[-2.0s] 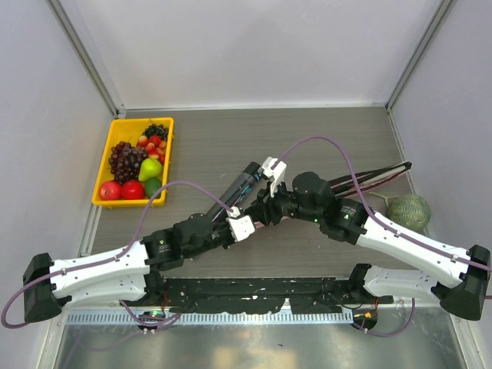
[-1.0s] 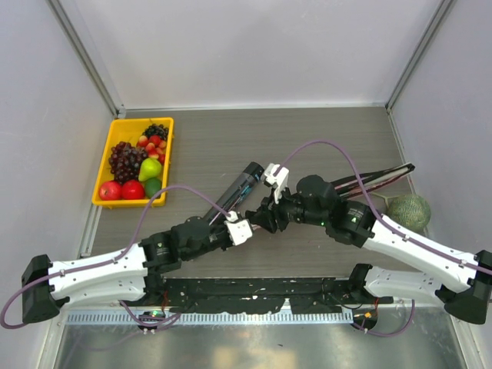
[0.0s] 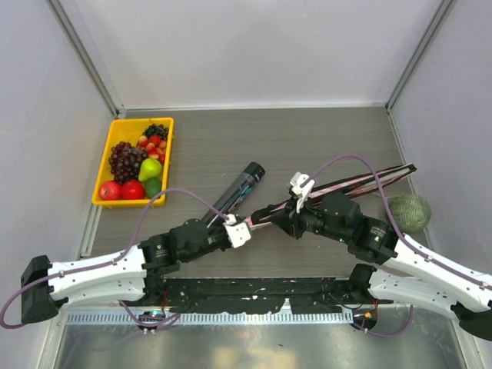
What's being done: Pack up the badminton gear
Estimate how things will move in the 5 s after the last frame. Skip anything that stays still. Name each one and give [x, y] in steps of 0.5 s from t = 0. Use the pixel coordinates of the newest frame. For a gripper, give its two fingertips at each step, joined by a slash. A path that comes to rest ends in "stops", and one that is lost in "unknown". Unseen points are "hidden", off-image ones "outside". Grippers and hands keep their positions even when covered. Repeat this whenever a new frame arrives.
pink racket bag: [323, 197] [308, 208] [305, 211] [305, 212] [306, 213] [306, 214] [307, 216] [308, 218] [309, 214] [307, 208] [304, 204]
black shuttlecock tube: [224, 204] [220, 203] [216, 204] [215, 204] [215, 204] [215, 204] [215, 204] [215, 204] [215, 204] [214, 204] [212, 202]
green netted melon: [408, 213] [410, 214] [411, 215] [412, 218] [413, 219] [414, 220] [416, 224] [418, 228] [416, 227] [412, 227] [412, 228]
robot's right gripper: [270, 218]/[271, 216] [260, 227]/[270, 202] [256, 219]/[258, 210] [259, 235]/[261, 213] [254, 217]/[254, 216] [253, 212]/[255, 202] [258, 236]/[257, 213] [259, 233]/[258, 227] [263, 218]/[263, 216] [267, 229]/[268, 220] [266, 242]/[267, 233]

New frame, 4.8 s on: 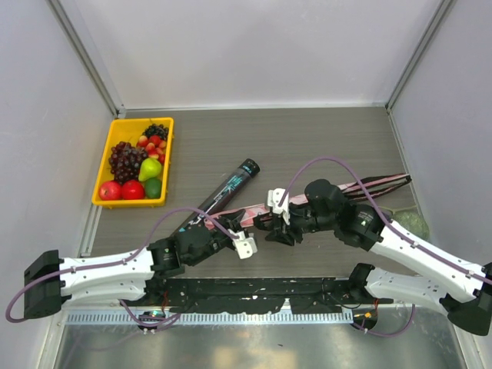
green netted melon: [408, 228] [418, 228] stops
robot's right gripper: [266, 238]/[267, 229] [266, 238]/[268, 226] [254, 215]/[259, 208] [255, 218]/[258, 213] [255, 222]/[258, 217] [253, 221]/[255, 218] [253, 225]/[255, 222] [252, 226]/[253, 222] [252, 223]/[252, 222] [267, 213]/[267, 213] [280, 204]/[281, 204]

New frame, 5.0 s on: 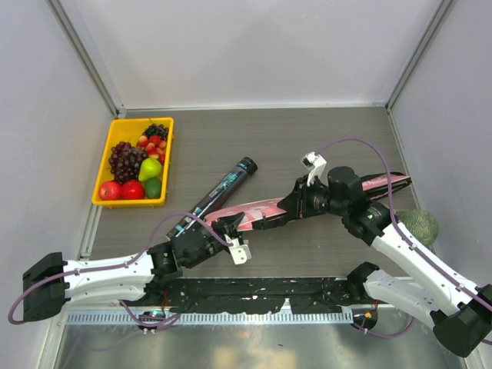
pink racket bag: [303, 204] [303, 204] [304, 205] [305, 205] [306, 206] [305, 205] [298, 202] [290, 199] [280, 194] [270, 190] [267, 188]
robot's left gripper: [245, 215]/[246, 219] [245, 215]/[246, 219] [246, 215]/[247, 220] [247, 215]/[248, 220] [247, 215]/[248, 219] [245, 214]/[247, 218] [241, 213]/[243, 217] [234, 209]/[237, 214] [224, 207]/[227, 211] [205, 203]/[208, 207] [197, 203]/[200, 207]
robot's right gripper: [278, 205]/[280, 203] [260, 215]/[265, 210] [260, 219]/[263, 215] [261, 220]/[263, 217] [272, 214]/[273, 213] [294, 201]/[295, 201] [317, 189]/[318, 189] [339, 178]/[340, 179] [362, 173]/[363, 173] [383, 159]/[383, 159] [391, 150]/[392, 150]

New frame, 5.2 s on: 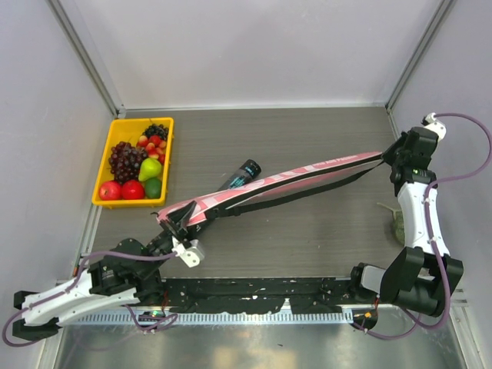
pink racket bag: [265, 187] [261, 184] [268, 156] [278, 134] [287, 126] [297, 125] [297, 138] [294, 142] [294, 142] [295, 139] [296, 136]
robot's left gripper: [196, 202]/[199, 206] [193, 201]/[196, 205] [221, 181]/[223, 186] [233, 126]/[236, 130] [239, 126]/[241, 130] [237, 101]/[247, 127] [229, 122]/[243, 147] [219, 156]/[236, 168] [218, 170]/[223, 171] [229, 137]/[235, 139] [209, 145]/[215, 146]
robot's right gripper: [392, 151]/[392, 152] [384, 143]/[386, 145] [352, 128]/[377, 126] [346, 143]/[370, 142] [341, 145]/[365, 143] [342, 145]/[365, 144] [339, 151]/[362, 150] [336, 154]/[358, 152] [334, 154]/[355, 153] [336, 153]/[357, 153] [333, 161]/[354, 162]

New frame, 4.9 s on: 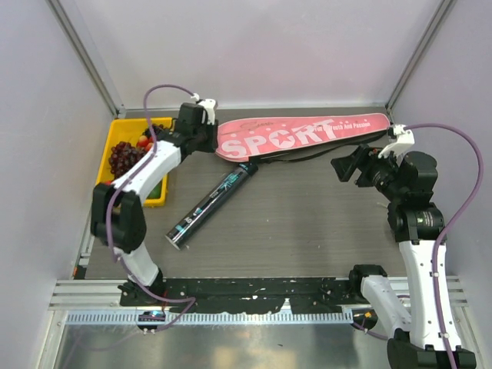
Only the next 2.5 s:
robot's left gripper: [211, 144]/[217, 145] [217, 171]/[221, 171] [225, 131]/[232, 132] [198, 125]/[223, 132] [182, 171]/[206, 185] [174, 185]/[198, 201]
robot's right gripper: [334, 161]/[355, 161] [331, 163]/[351, 163] [326, 173]/[350, 173] [326, 183]/[352, 183] [331, 181]/[357, 178] [332, 187]/[358, 181]

